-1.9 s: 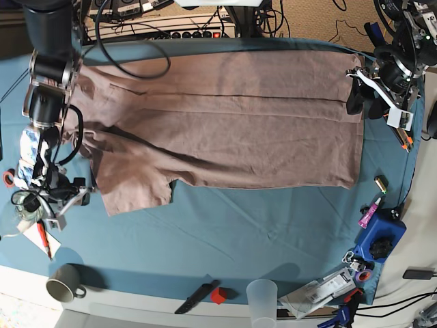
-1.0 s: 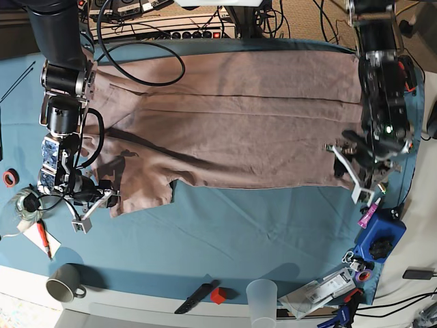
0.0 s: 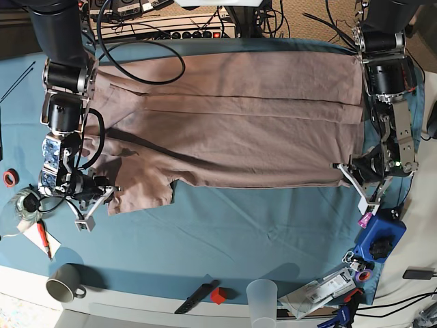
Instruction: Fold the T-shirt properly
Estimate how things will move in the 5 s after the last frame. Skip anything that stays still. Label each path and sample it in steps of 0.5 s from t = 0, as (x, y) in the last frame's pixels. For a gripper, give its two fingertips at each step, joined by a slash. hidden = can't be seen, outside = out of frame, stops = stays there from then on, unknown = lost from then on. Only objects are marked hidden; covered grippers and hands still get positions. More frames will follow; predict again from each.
dusty pink T-shirt: (215, 126) (214, 125) (211, 123) (208, 115) (205, 106) (203, 98) (202, 95) (199, 93) stops
robot's left gripper: (345, 178)/(343, 178) (339, 184)/(337, 184) (336, 175)/(335, 175) (352, 169)/(351, 168) (352, 149)/(351, 149) (362, 140)/(361, 140) (360, 115)/(359, 114) (363, 96)/(362, 96) (363, 95)/(361, 95) (370, 92)/(354, 86) (365, 89)/(350, 87)
robot's right gripper: (114, 186)/(113, 186) (110, 197)/(109, 197) (88, 189)/(87, 189) (93, 168)/(92, 168) (82, 142)/(81, 142) (65, 115)/(64, 115) (67, 96)/(66, 96) (63, 91)/(62, 91) (53, 87)/(52, 87) (58, 72)/(50, 72) (58, 72)/(50, 72)

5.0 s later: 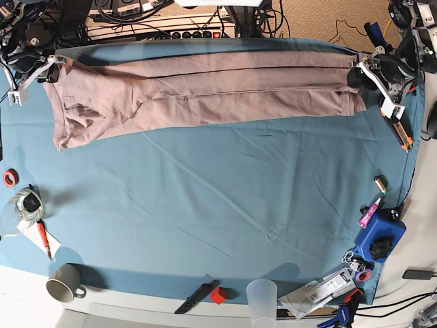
dusty pink T-shirt: (197, 92) (197, 92) (197, 93) (182, 94) (167, 95) (152, 96) (145, 96) stops
robot's left gripper: (364, 91)/(349, 88) (353, 83)/(340, 82) (346, 88)/(344, 88) (331, 91)/(328, 90) (271, 80)/(269, 77) (208, 76)/(207, 73) (163, 81)/(161, 78) (163, 97)/(152, 74) (207, 107)/(198, 97) (264, 114)/(253, 105) (261, 101)/(251, 92)
robot's right gripper: (58, 72)/(50, 72) (58, 72)/(50, 72) (58, 72)/(50, 72) (58, 72)/(50, 72) (60, 75)/(52, 75) (60, 75)/(52, 75) (60, 75)/(52, 75) (60, 76)/(51, 76) (57, 87)/(49, 87) (48, 103)/(39, 103) (48, 92)/(30, 91)

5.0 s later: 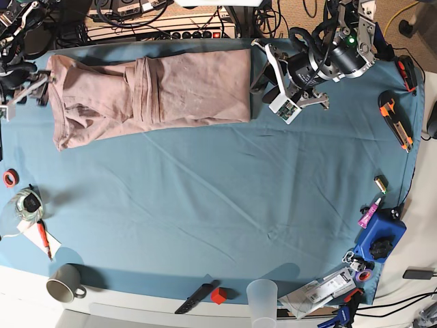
dusty pink T-shirt: (145, 95) (145, 95) (144, 96) (139, 101) (134, 106) (125, 111) (119, 112) (139, 107) (147, 109) (152, 108) (153, 105)
robot's left gripper: (261, 101)/(251, 92) (262, 100)/(251, 92) (261, 101)/(251, 92) (261, 101)/(250, 92) (261, 101)/(250, 92) (261, 101)/(250, 92) (263, 100)/(252, 91) (298, 100)/(285, 94) stops
robot's right gripper: (48, 92)/(30, 91) (47, 105)/(33, 102) (53, 100)/(45, 94) (75, 106)/(67, 102) (85, 105)/(84, 105) (54, 144)/(52, 143) (57, 147)/(55, 147) (102, 121)/(100, 122) (153, 116)/(151, 117) (167, 103)/(160, 109) (145, 120)/(136, 126)

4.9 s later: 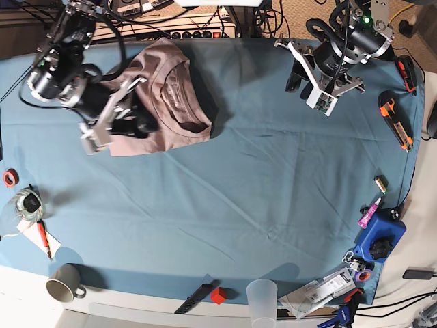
dusty pink T-shirt: (153, 105) (153, 105) (153, 105) (153, 105) (153, 105) (159, 102) (165, 102) (163, 111) (141, 137) (103, 122) (115, 103)
robot's left gripper: (299, 98)/(287, 92) (298, 108)/(286, 101) (296, 110)/(284, 103) (296, 108)/(284, 101) (296, 108)/(284, 102) (296, 111)/(283, 104) (296, 111)/(283, 104) (294, 113)/(281, 107) (294, 113)/(281, 107) (290, 113)/(277, 106) (289, 111)/(276, 105)
robot's right gripper: (161, 119)/(153, 125) (140, 99)/(133, 102) (117, 133)/(109, 136) (78, 110)/(63, 113) (104, 127)/(97, 126) (124, 118)/(116, 119) (133, 109)/(127, 110) (128, 128)/(125, 128) (105, 161)/(102, 161) (66, 117)/(64, 114) (81, 86)/(80, 84)

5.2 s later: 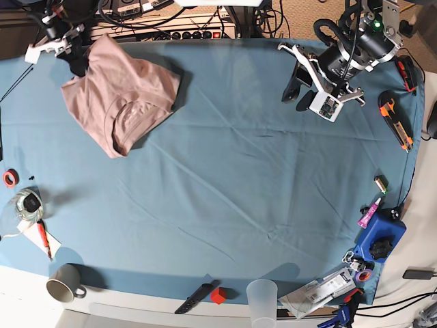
dusty pink T-shirt: (119, 96) (163, 104) (164, 107) (165, 109) (164, 104) (167, 87) (166, 92) (163, 102) stops
robot's left gripper: (295, 110)/(283, 102) (295, 105)/(283, 97) (301, 113)/(289, 104) (304, 108)/(292, 100) (303, 99)/(291, 91) (300, 107)/(288, 99) (300, 110)/(288, 102) (300, 110)/(288, 102) (303, 113)/(291, 105) stops
robot's right gripper: (90, 70)/(89, 69) (138, 88)/(138, 87) (147, 102)/(146, 100) (147, 101)/(146, 99) (142, 86)/(141, 85) (137, 60)/(136, 59) (120, 73)/(118, 72) (127, 106)/(123, 105) (115, 106)/(109, 105) (101, 120)/(95, 120) (128, 109)/(126, 109)

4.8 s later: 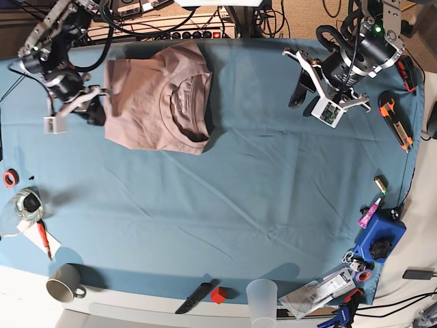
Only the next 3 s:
robot's left gripper: (302, 115)/(290, 108) (330, 122)/(317, 117) (357, 101)/(356, 100) (355, 47)/(354, 46) outside outside outside
robot's right gripper: (106, 118)/(104, 118) (118, 117)/(116, 117) (88, 97)/(88, 97) (100, 35)/(100, 35) outside outside outside

